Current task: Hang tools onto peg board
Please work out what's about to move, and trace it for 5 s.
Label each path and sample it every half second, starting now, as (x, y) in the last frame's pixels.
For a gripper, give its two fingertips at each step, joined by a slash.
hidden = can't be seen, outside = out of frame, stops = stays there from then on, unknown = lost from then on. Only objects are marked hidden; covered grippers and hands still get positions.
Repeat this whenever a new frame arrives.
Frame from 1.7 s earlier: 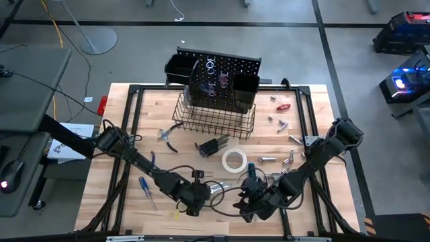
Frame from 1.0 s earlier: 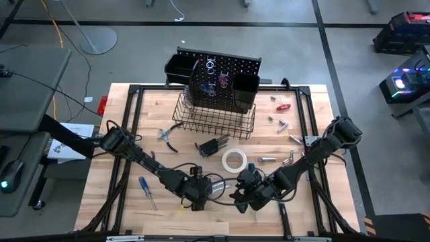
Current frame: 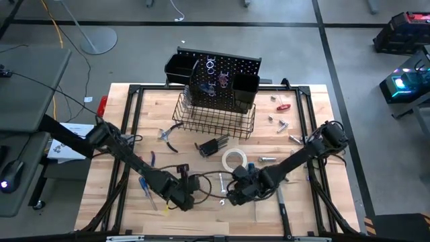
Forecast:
large silver wrench: (225, 198) (225, 197) (226, 196) (226, 195) (226, 195) (226, 194) (226, 195) (215, 193) (205, 191) (205, 193) (204, 195)
robot's left gripper: (196, 185)/(196, 185) (201, 192)/(201, 192) (202, 194)/(202, 194) (205, 195)/(205, 195) (206, 195)/(206, 195) (206, 195)/(206, 195) (209, 197)/(209, 197) (207, 203)/(207, 203) (190, 198)/(190, 198) (189, 196)/(189, 197) (188, 195)/(189, 199)
robot's right gripper: (235, 186)/(235, 186) (231, 184)/(231, 184) (232, 182)/(232, 182) (232, 183)/(232, 183) (233, 181)/(233, 181) (234, 181)/(234, 181) (233, 182)/(233, 182) (219, 182)/(219, 182) (220, 184)/(220, 184) (219, 189)/(220, 189) (213, 188)/(220, 188)

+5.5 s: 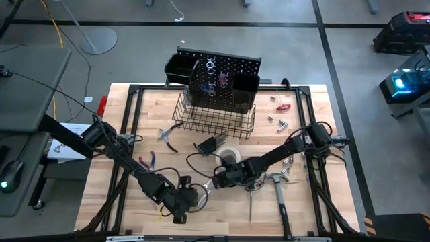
large silver wrench: (205, 191) (203, 194) (202, 197) hidden hidden hidden (171, 190) (171, 190) (171, 190) (171, 194) (170, 200)
robot's left gripper: (196, 201)/(195, 205) (198, 196)/(200, 205) (197, 193)/(199, 202) (190, 196)/(190, 200) (172, 195)/(172, 195) (174, 183)/(174, 183) (165, 193)/(165, 193) (163, 190)/(163, 190) (164, 189)/(164, 189) (164, 192)/(164, 192) (159, 199)/(159, 199)
robot's right gripper: (220, 176)/(224, 175) (247, 170)/(254, 166) (249, 171)/(257, 166) (248, 170)/(256, 166) (234, 163)/(242, 159) (221, 159)/(229, 153) (221, 169)/(222, 169) (228, 191)/(228, 191) (229, 192)/(229, 192) (229, 192)/(229, 192) (227, 200)/(227, 200)

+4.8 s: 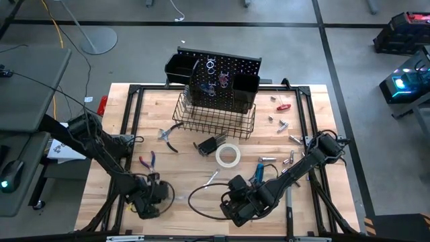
large silver wrench: (170, 200) hidden hidden (179, 237) (181, 237) (183, 236) (186, 235) (188, 233) (184, 232) (182, 235) (182, 235)
robot's left gripper: (161, 196)/(161, 196) (159, 204)/(159, 204) (164, 218)/(164, 218) (172, 231)/(172, 231) (174, 231)/(174, 231) (177, 228)/(177, 228) (181, 224)/(181, 224) (183, 221)/(183, 221) (186, 217)/(186, 217) (185, 210)/(185, 210) (178, 235)/(178, 235)
robot's right gripper: (230, 194)/(230, 194) (209, 215)/(209, 215) (202, 224)/(202, 220) (199, 233)/(196, 222) (190, 240)/(188, 229) outside/(195, 237) outside/(193, 239) outside/(193, 232) outside/(191, 233) (185, 238)/(188, 228) (187, 230)/(190, 219)

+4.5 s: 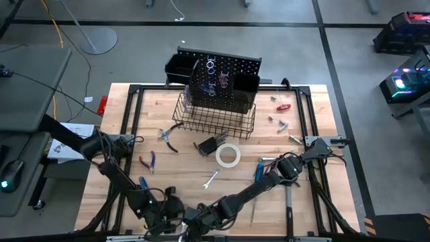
robot's left gripper: (185, 210)/(185, 210) (178, 235)/(178, 235) (180, 238)/(180, 238) (182, 235)/(182, 235) (182, 237)/(182, 237) (179, 237)/(179, 237) outside outside outside outside (170, 232)/(170, 232)
robot's right gripper: (185, 238)/(188, 228) (187, 230)/(190, 219) (189, 230)/(192, 219) (190, 229)/(192, 218) (192, 229)/(194, 218) (192, 229)/(194, 218) (191, 229)/(193, 218) (191, 229)/(193, 218) (191, 229)/(193, 218) outside/(194, 234) outside/(187, 240)

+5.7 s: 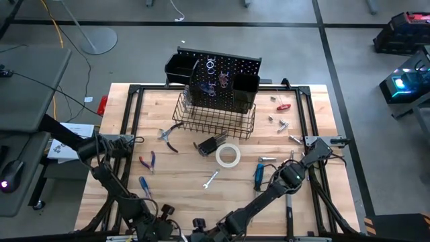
large silver wrench: (183, 238) (183, 238) (183, 237) (183, 237) (183, 237) (183, 237) (183, 237) (179, 236) (169, 235) (167, 232) (167, 232)
robot's left gripper: (169, 234)/(169, 234) (174, 234)/(174, 234) (178, 230)/(178, 230) (180, 228)/(180, 228) (180, 228)/(180, 228) (182, 230)/(182, 230) (182, 230)/(182, 230) (173, 228)/(173, 228) (170, 229)/(170, 229) outside outside
robot's right gripper: outside outside outside outside outside outside outside outside outside/(184, 237) (187, 234)/(185, 225) (203, 219)/(206, 209)

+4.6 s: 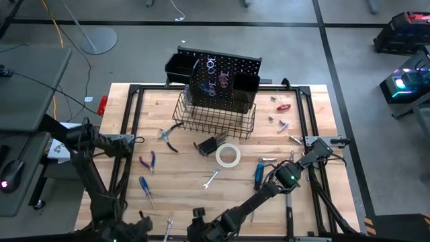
robot's left gripper: outside outside outside outside outside outside outside outside (164, 240)/outside (167, 238)/(170, 240) (167, 241)/(167, 241)
robot's right gripper: (188, 232)/(187, 222) (206, 215)/(209, 204) (200, 210)/(203, 200) (199, 213)/(202, 202) (199, 212)/(202, 202) (199, 213)/(202, 202) (202, 218)/(205, 207) (202, 218)/(205, 207) (200, 212)/(203, 202) stops

